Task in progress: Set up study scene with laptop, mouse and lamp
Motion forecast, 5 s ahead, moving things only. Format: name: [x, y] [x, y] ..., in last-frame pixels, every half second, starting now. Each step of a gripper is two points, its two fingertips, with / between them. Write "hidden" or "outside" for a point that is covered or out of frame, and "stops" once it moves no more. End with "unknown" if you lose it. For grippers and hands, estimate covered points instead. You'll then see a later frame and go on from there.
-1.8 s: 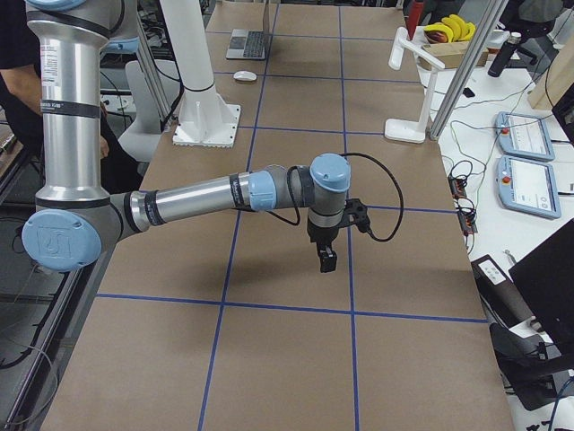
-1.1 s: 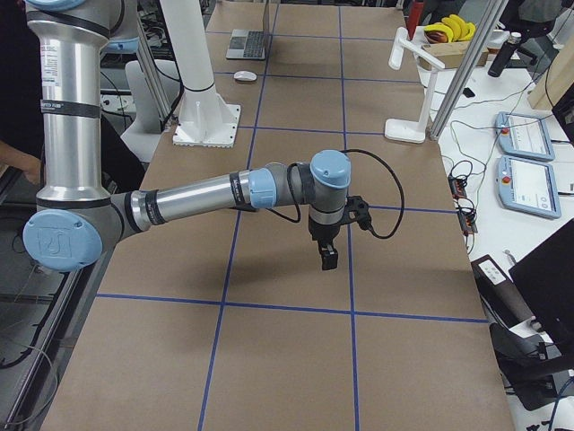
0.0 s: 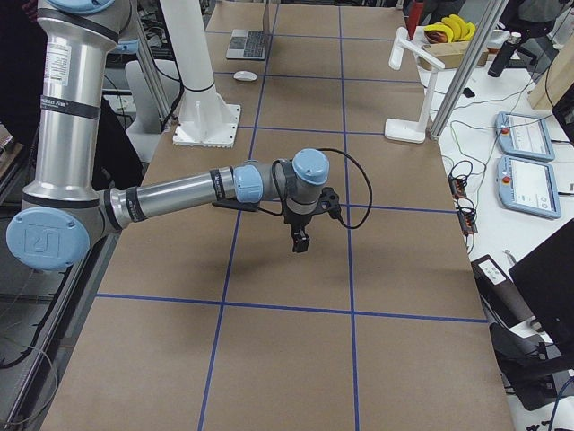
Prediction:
robot's left gripper: outside/[291, 1] outside/[282, 3] [285, 5]/[274, 8] [281, 9]/[268, 10] [280, 10]/[265, 11] [276, 11]/[261, 10] [272, 15]/[256, 13] [270, 16]/[255, 13] stops
robot's right gripper: [288, 225]/[297, 251] [280, 221]/[289, 246] [257, 215]/[267, 239] [252, 203]/[260, 227] [252, 197]/[258, 221] stops

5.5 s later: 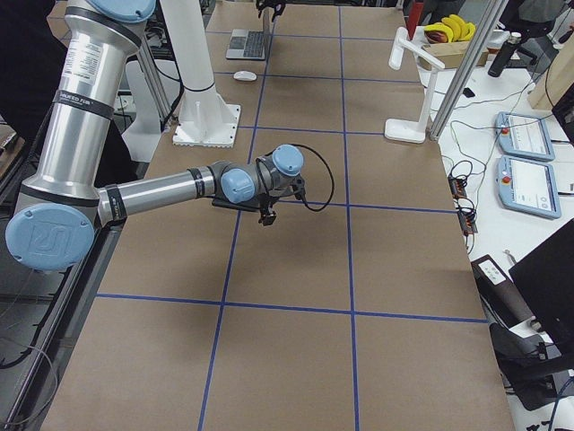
robot's left gripper: [269, 21]/[257, 17] [270, 20]/[258, 17] [267, 20]/[261, 18] [266, 20]/[263, 19] [266, 18]/[266, 18] [267, 18]/[266, 17] [268, 17]/[267, 16] [270, 15]/[269, 15] [270, 13]/[269, 13] [271, 11]/[270, 11] [272, 8]/[271, 8]

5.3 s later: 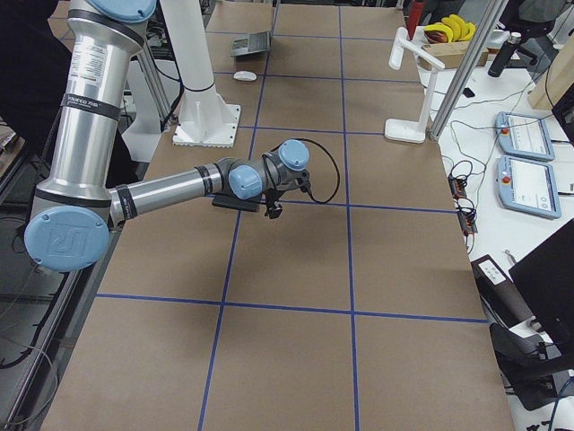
grey open laptop: [256, 40] [257, 40] [264, 41] [271, 42] [278, 43] [289, 47] [299, 54] [308, 61] [312, 67] [314, 73] [320, 77]
robot's left gripper: [272, 6]/[271, 6] [274, 5]/[273, 5] [278, 5]/[278, 5] [285, 6]/[284, 5] [293, 5]/[292, 5] [305, 8]/[304, 8] [319, 11]/[318, 11] [329, 19]/[328, 19] [329, 30]/[328, 30] [331, 35]/[330, 36] [338, 40]/[337, 41]

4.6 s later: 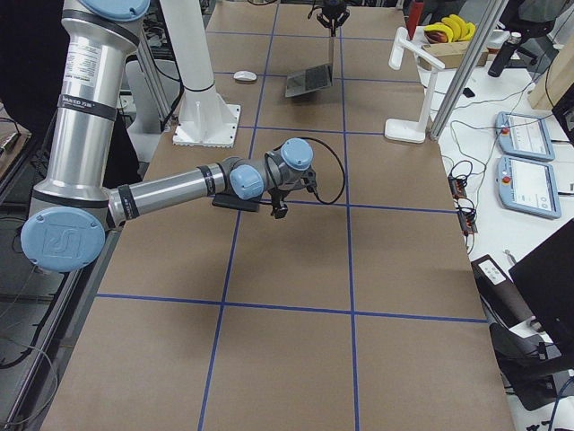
grey open laptop: [314, 74] [321, 77] [328, 81] [331, 87] [334, 93] stops
robot's left gripper: [332, 37]/[331, 37] [340, 41]/[339, 41] [345, 50]/[344, 50] [350, 58]/[349, 58] [354, 65]/[353, 65] [353, 67]/[352, 68] [350, 72]/[350, 72] stops

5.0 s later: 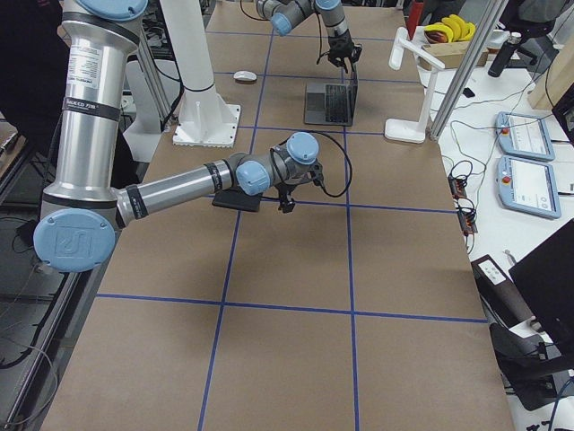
robot's left gripper: [351, 71]/[345, 73] [346, 67]/[338, 70] [330, 58]/[316, 62] [303, 41]/[291, 46] [288, 26]/[279, 34] [285, 29]/[281, 39] [281, 40]/[280, 50] [277, 43]/[275, 53] stops
robot's right gripper: [273, 184]/[281, 208] [278, 177]/[285, 201] [282, 173]/[286, 196] [274, 168]/[274, 191] [257, 169]/[256, 192] [246, 176]/[243, 199] [237, 180]/[235, 202] [232, 183]/[229, 205] [232, 186]/[229, 207] [242, 186]/[239, 207] [244, 187]/[241, 206]

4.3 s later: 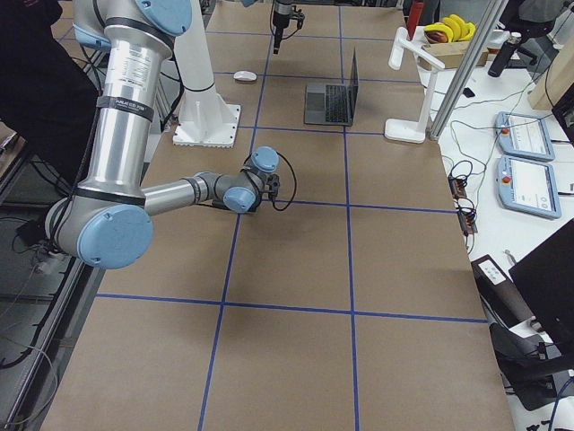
robot's right gripper: [238, 187]/[235, 208] [244, 186]/[241, 205] [244, 187]/[241, 206] [244, 188]/[241, 208] [246, 188]/[243, 205] [254, 184]/[252, 202] [250, 187]/[248, 205] [244, 190]/[243, 207] [240, 193]/[239, 210] stops

